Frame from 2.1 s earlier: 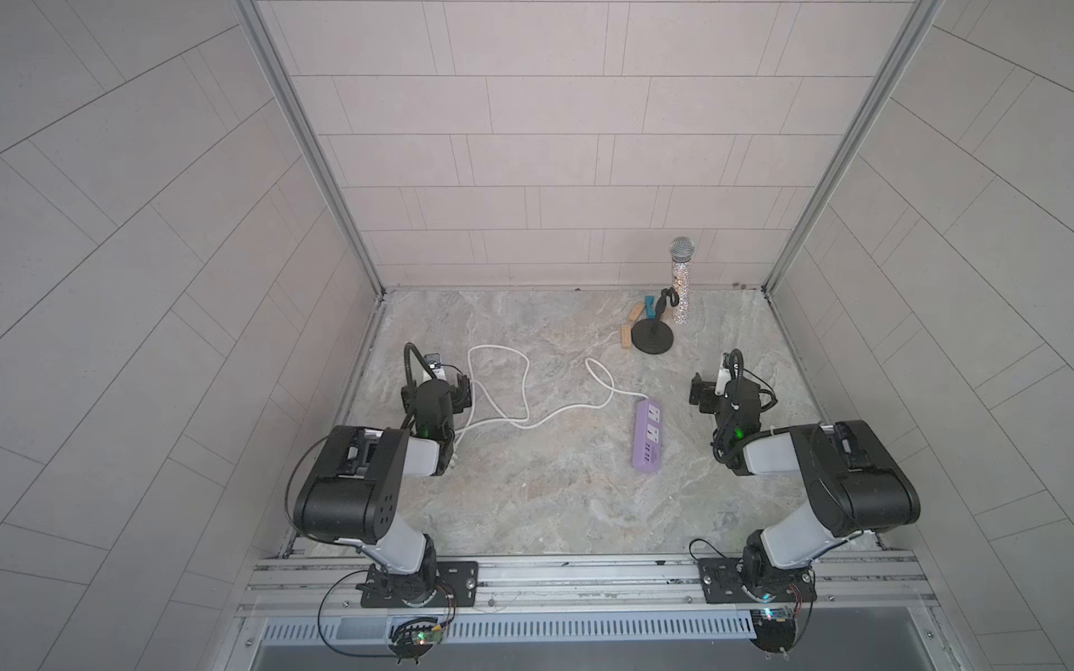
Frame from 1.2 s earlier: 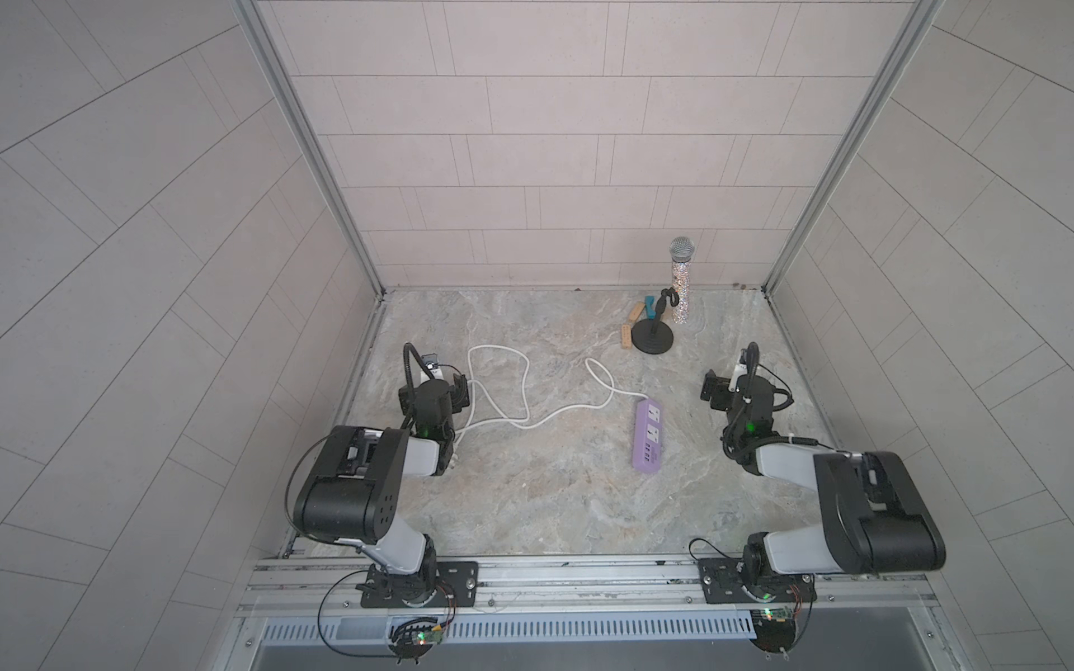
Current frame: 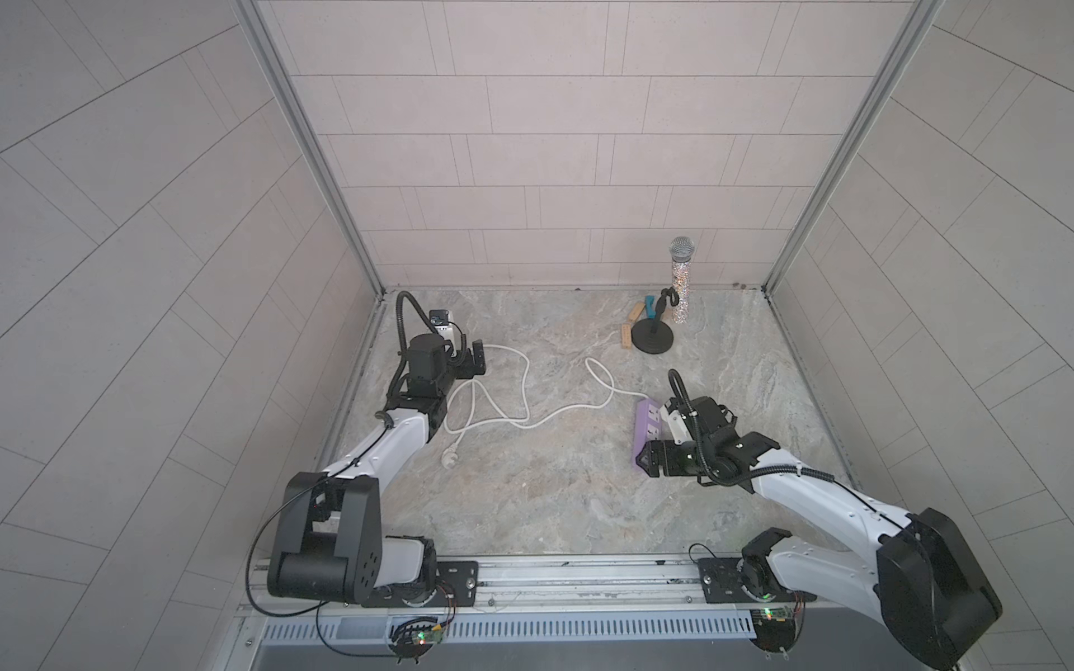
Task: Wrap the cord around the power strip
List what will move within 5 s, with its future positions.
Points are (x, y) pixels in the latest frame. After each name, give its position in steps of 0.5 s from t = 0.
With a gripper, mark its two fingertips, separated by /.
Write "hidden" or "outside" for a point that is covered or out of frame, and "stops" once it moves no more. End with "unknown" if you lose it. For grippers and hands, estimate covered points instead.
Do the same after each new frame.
purple power strip: (648, 434) (644, 434) (635, 419) (618, 381) (631, 382) (633, 399) (621, 410) (618, 414) (622, 414) stops
left gripper: (480, 341)/(425, 346) (487, 344)/(436, 342) (499, 342)/(454, 337) (529, 339)/(493, 324) (577, 369)/(555, 344) (601, 416)/(587, 382) (603, 422)/(595, 390) (605, 425)/(600, 397) stops
right gripper: (636, 458)/(665, 434) (621, 441)/(658, 429) (622, 429)/(649, 417) (613, 394)/(636, 377) (629, 399)/(648, 379) (633, 418)/(649, 394) (624, 427)/(639, 403) (624, 432)/(638, 407) (624, 435)/(640, 404) (632, 438)/(645, 403) (634, 435)/(647, 405)

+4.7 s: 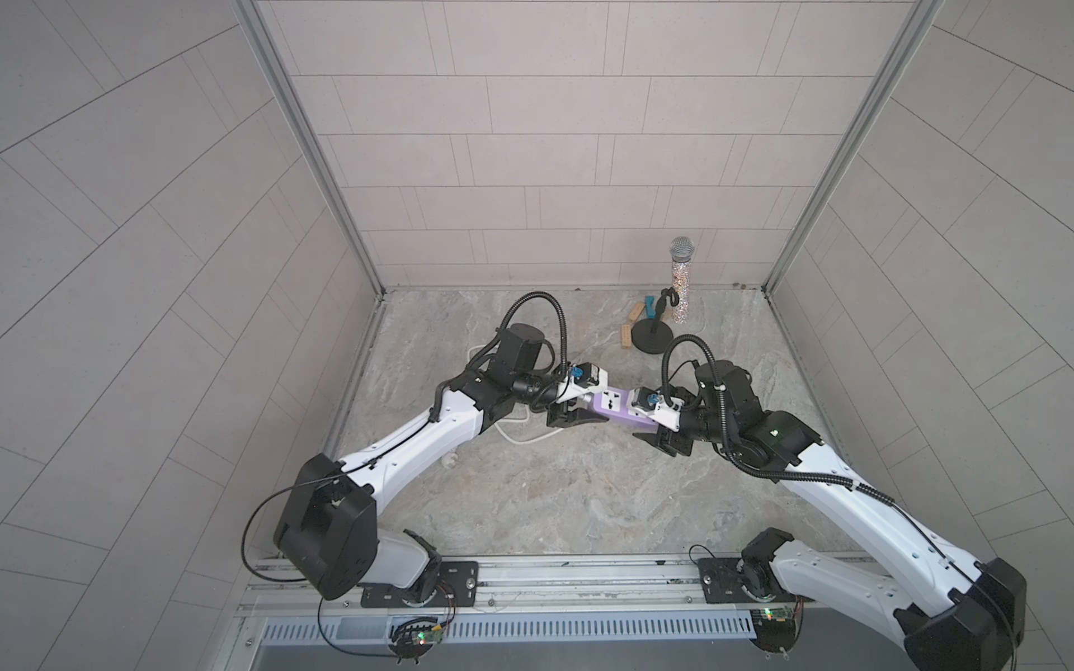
purple power strip: (626, 408) (626, 411) (646, 363) (659, 323) (679, 297) (713, 290) (727, 304) (664, 353) (640, 384) (647, 373) (677, 347)
white power cord: (517, 404) (517, 404) (528, 388) (536, 372) (549, 362) (577, 365) (596, 378) (572, 393) (571, 389) (573, 378) (578, 370)
left gripper: (609, 418)/(604, 391) (609, 423)/(602, 394) (584, 386)/(564, 363) (574, 377)/(547, 355) (586, 383)/(571, 370) (608, 390)/(601, 382) (627, 404)/(623, 396) (608, 392)/(608, 383) (602, 347)/(601, 339) (605, 332)/(601, 324) (605, 342)/(600, 334)
right gripper: (633, 434)/(646, 403) (634, 436)/(648, 406) (646, 389)/(669, 365) (654, 351)/(683, 330) (667, 326)/(701, 309) (694, 314)/(732, 306) (709, 324)/(745, 320) (661, 378)/(686, 361) (641, 411)/(664, 388) (637, 394)/(667, 376) (657, 364)/(694, 356)

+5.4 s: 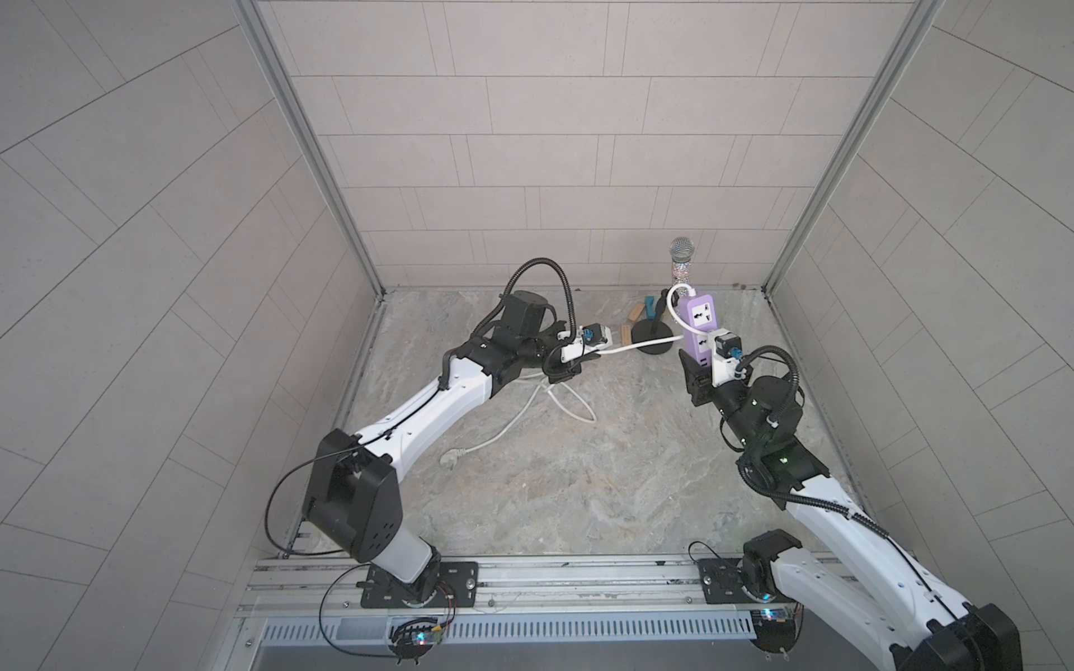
purple power strip: (701, 334) (688, 327) (663, 355) (639, 383) (621, 404) (630, 391) (635, 377) (640, 362) (652, 347) (665, 332) (668, 327)
white power cord: (584, 367) (582, 374) (578, 382) (574, 391) (571, 396) (575, 390) (581, 385) (586, 380) (596, 376) (606, 372) (608, 369)
left gripper: (601, 356)/(597, 347) (604, 386)/(602, 377) (607, 379)/(605, 371) (610, 373)/(608, 364) (612, 365)/(610, 356) (612, 357)/(608, 348) (617, 374)/(609, 357) (622, 391)/(611, 367) (626, 390)/(612, 366) (629, 386)/(613, 362) (639, 382)/(623, 364)
right gripper: (680, 351)/(717, 347) (675, 351)/(708, 341) (654, 379)/(684, 364) (633, 408)/(659, 388) (616, 428)/(641, 406) (616, 415)/(650, 398) (619, 399)/(655, 384) (622, 384)/(660, 370) (630, 368)/(671, 356) (639, 352)/(683, 342) (644, 349)/(687, 339)

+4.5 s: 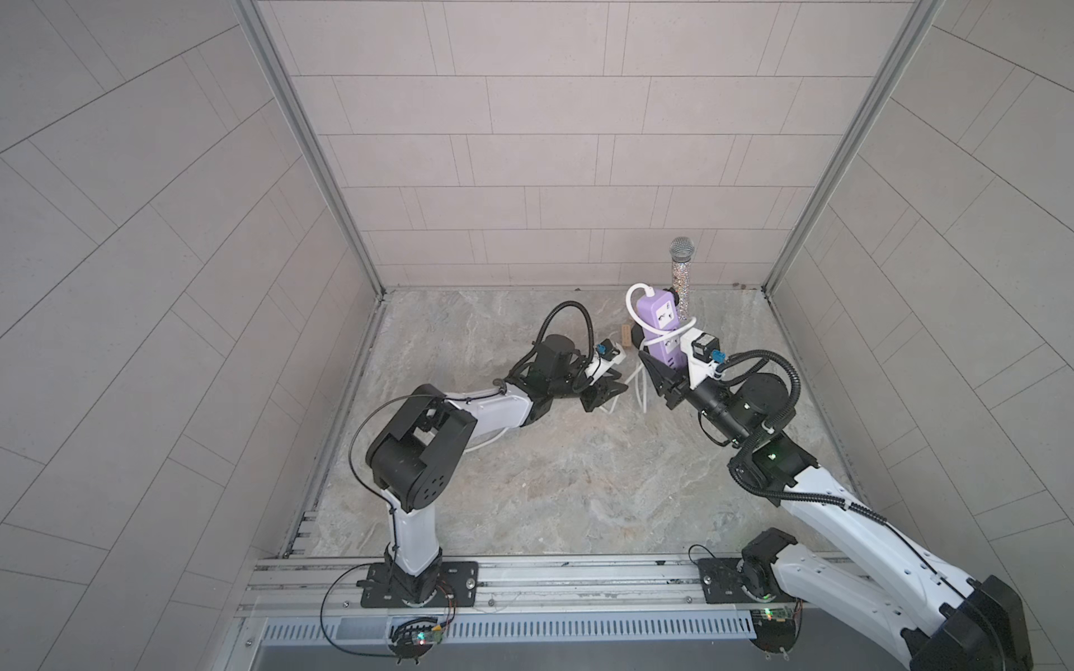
purple power strip: (665, 332) (668, 327) (706, 306) (755, 296) (786, 301) (795, 303) (792, 297) (762, 289) (724, 284) (714, 281) (722, 283)
white power cord: (606, 372) (608, 369) (614, 357) (616, 341) (614, 331) (610, 329) (605, 330) (591, 341) (575, 353) stops
left gripper: (629, 386)/(613, 362) (639, 382)/(623, 364) (611, 381)/(600, 369) (557, 372)/(549, 365) (505, 357)/(496, 351) (469, 344)/(460, 341) (450, 339)/(440, 338) (455, 336)/(431, 334) (522, 347)/(487, 339) (602, 365)/(575, 347) (616, 364)/(597, 351)
right gripper: (639, 352)/(683, 342) (644, 349)/(687, 339) (680, 327)/(722, 323) (726, 315)/(769, 317) (756, 321)/(798, 323) (768, 327)/(809, 326) (766, 322)/(807, 321) (738, 314)/(781, 310) (700, 314)/(746, 301) (691, 314)/(737, 298) (700, 314)/(744, 300)

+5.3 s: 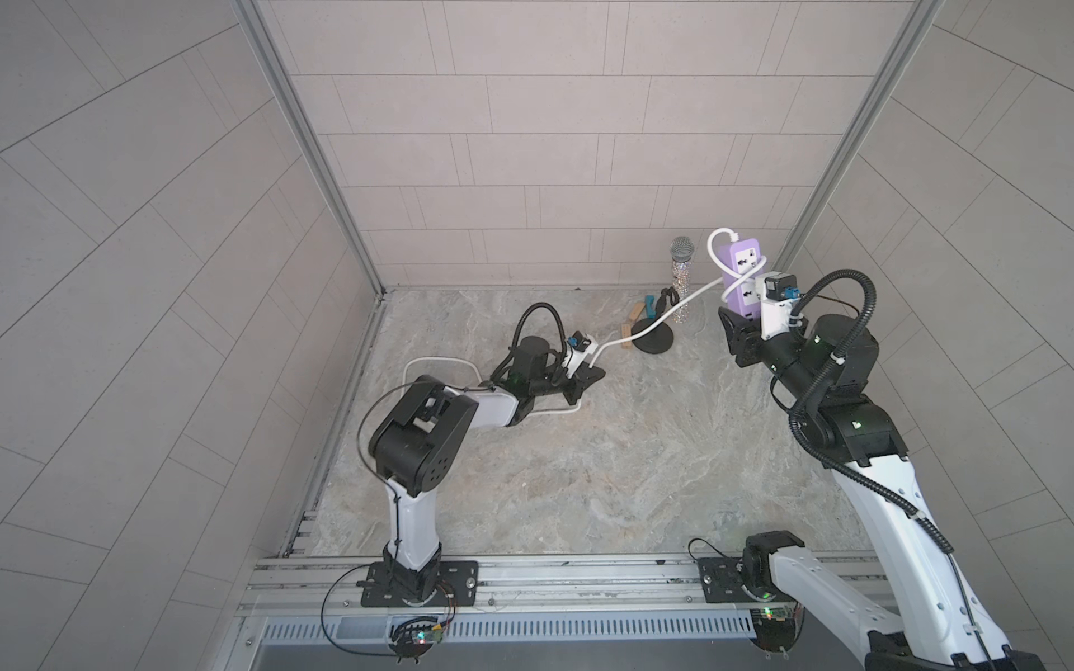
purple power strip: (743, 282) (742, 304) (699, 332) (667, 373) (642, 399) (625, 412) (653, 383) (682, 352) (682, 343) (667, 340) (660, 333)
white power cord: (591, 346) (592, 361) (584, 372) (578, 380) (576, 381) (571, 381) (581, 372) (593, 362) (591, 361) (580, 364) (576, 363)
left gripper: (606, 371)/(597, 364) (599, 381)/(596, 371) (595, 385)/(594, 377) (604, 357)/(604, 348) (612, 338)/(612, 329) (613, 328)/(611, 320) (613, 337)/(610, 328) (615, 348)/(610, 339) (608, 359)/(604, 350) (597, 375)/(596, 364) (597, 383)/(595, 368)
right gripper: (720, 307)/(762, 300) (728, 330)/(762, 322) (697, 360)/(722, 344) (671, 399)/(692, 381) (643, 425)/(663, 403) (628, 435)/(647, 412) (645, 405)/(673, 389) (664, 374)/(700, 365) (666, 366)/(701, 355) (659, 366)/(689, 350) (657, 362)/(684, 342)

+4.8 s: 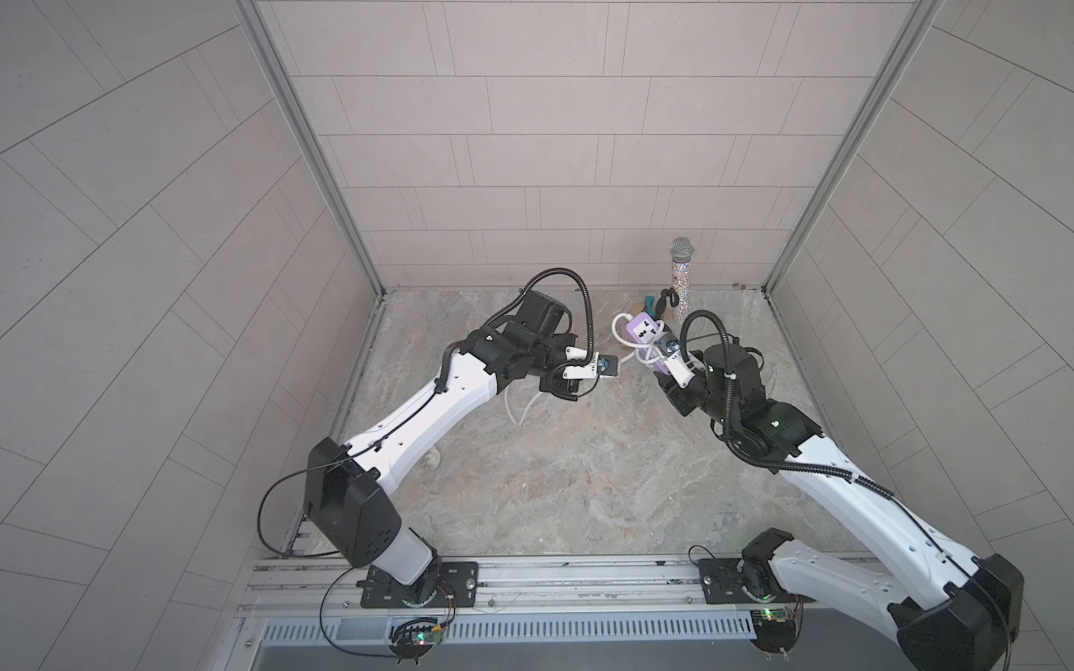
purple power strip: (656, 346) (665, 313) (668, 296) (692, 281) (698, 296) (672, 343) (636, 384) (609, 413) (629, 391) (649, 371) (658, 355)
white power cord: (572, 367) (581, 356) (584, 348) (595, 341) (600, 348) (586, 363) (570, 377) (563, 388) (575, 376) (588, 365) (597, 358)
left gripper: (592, 381)/(592, 367) (604, 387)/(600, 370) (612, 403)/(602, 381) (602, 399)/(594, 386) (581, 389)/(579, 380) (577, 363)/(577, 355) (588, 342)/(588, 334) (600, 336)/(599, 328) (607, 344)/(605, 336) (616, 355)/(611, 344) (627, 362)/(615, 345)
right gripper: (656, 374)/(680, 354) (657, 344)/(690, 325) (656, 327)/(693, 310) (677, 309)/(716, 297) (686, 324)/(722, 312) (668, 370)/(695, 354) (639, 410)/(659, 389) (615, 435)/(631, 413) (629, 413)/(651, 395) (642, 395)/(670, 380) (645, 381)/(678, 367)

